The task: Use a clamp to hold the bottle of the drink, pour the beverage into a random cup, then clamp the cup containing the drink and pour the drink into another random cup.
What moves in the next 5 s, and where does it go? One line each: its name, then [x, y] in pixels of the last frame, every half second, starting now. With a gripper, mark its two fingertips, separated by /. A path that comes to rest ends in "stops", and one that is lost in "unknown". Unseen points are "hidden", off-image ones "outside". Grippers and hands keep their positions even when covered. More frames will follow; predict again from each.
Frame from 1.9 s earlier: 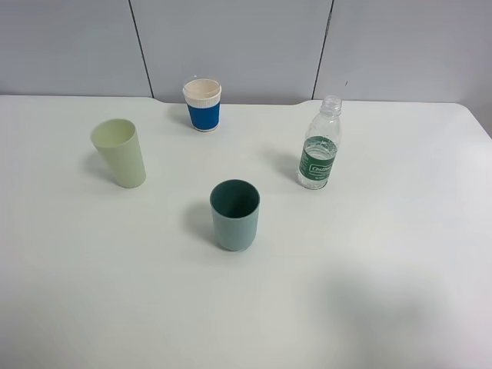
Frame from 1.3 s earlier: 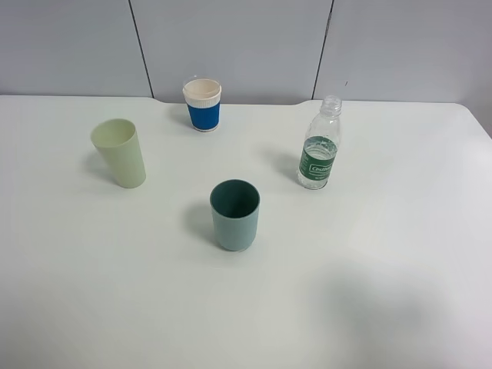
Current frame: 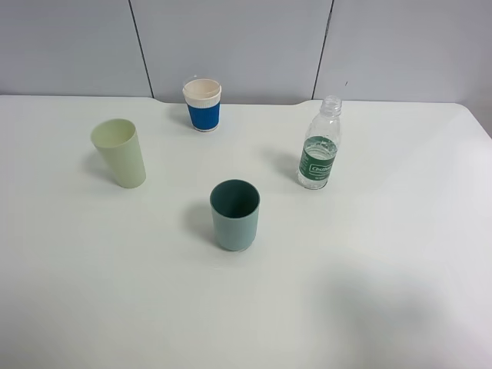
black robot gripper: outside outside outside outside outside outside [409, 134]/[411, 125] [353, 164]/[354, 156] [331, 178]/[331, 171] [312, 187]/[316, 180] [300, 166]/[329, 150]

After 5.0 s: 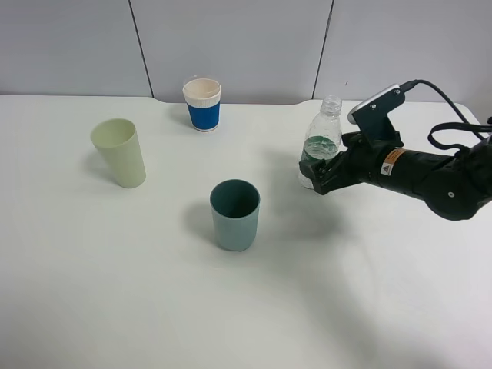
clear plastic bottle with green label: [321, 146] [321, 146] [321, 146] [319, 146] [317, 146] [317, 129] [315, 109] [304, 105] [286, 120] [264, 115] [260, 119]
black robot gripper: [301, 166]/[329, 151] [296, 170]/[330, 146] [290, 162]/[326, 138] [293, 158]/[322, 139] [298, 158]/[321, 143] [298, 145]/[320, 129] [298, 128]/[319, 112] [289, 125]/[309, 105] [270, 137]/[291, 110] [252, 134]/[266, 102] [256, 136]/[255, 102]

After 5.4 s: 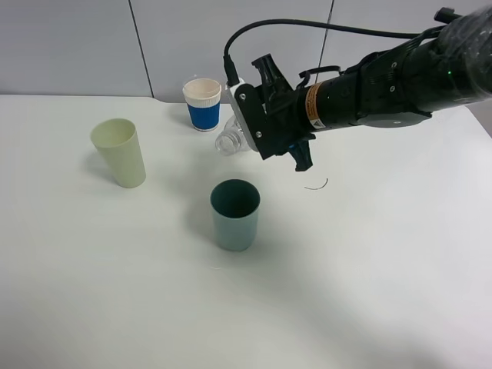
clear plastic bottle with green label: [257, 122] [252, 124] [249, 126] [248, 130] [249, 133] [249, 134] [244, 128] [245, 128] [243, 129] [241, 129] [236, 127]
black robot gripper: [259, 138]/[247, 102] [255, 140]/[242, 104] [256, 138]/[239, 106] [258, 136]/[237, 110] [260, 135]/[235, 115] [261, 133]/[232, 117] [257, 128]/[225, 112] [258, 126]/[225, 113] [256, 124]/[222, 114] [254, 122]/[219, 114] [248, 117]/[213, 112]

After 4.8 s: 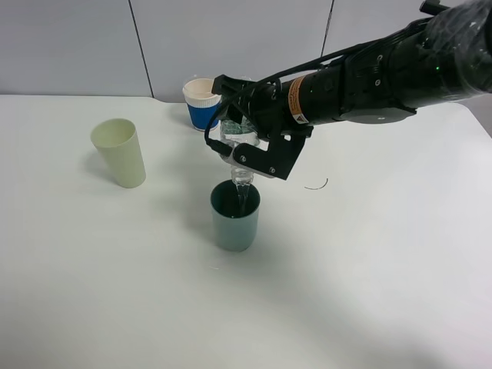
clear plastic bottle with green label: [239, 128] [232, 125] [228, 121] [225, 119] [222, 116] [220, 113] [222, 111] [238, 101] [262, 86] [282, 79] [290, 103]
black robot gripper: [252, 120]/[217, 114] [244, 115]/[209, 110] [238, 108]/[202, 105] [235, 104]/[199, 103] [232, 100]/[196, 100] [229, 97]/[194, 97] [234, 107]/[206, 91] [242, 111]/[232, 85] [250, 102]/[258, 83] [259, 99]/[281, 86] [269, 123]/[293, 110]

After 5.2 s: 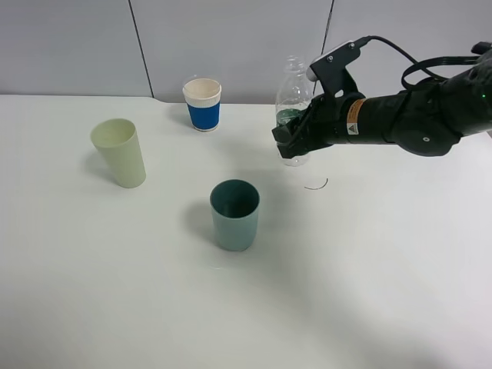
clear plastic bottle with green label: [294, 113] [320, 117] [330, 116] [324, 129] [320, 139] [319, 144] stops
black robot gripper: [274, 133]/[298, 119] [296, 134]/[322, 121] [305, 131]/[333, 120] [301, 140]/[328, 129] [299, 150]/[324, 137] [297, 155]/[324, 141] [295, 158]/[325, 141] [294, 161]/[326, 142] [295, 147]/[328, 131] [298, 120]/[332, 111] [319, 81]/[339, 74]

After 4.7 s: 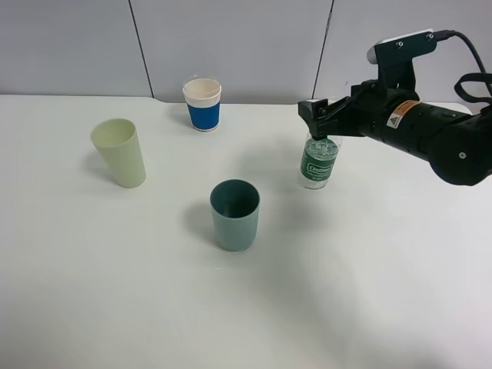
black robot gripper: [299, 108]/[333, 102] [334, 60]/[344, 52] [438, 31]/[445, 17] outside outside outside outside outside outside outside outside

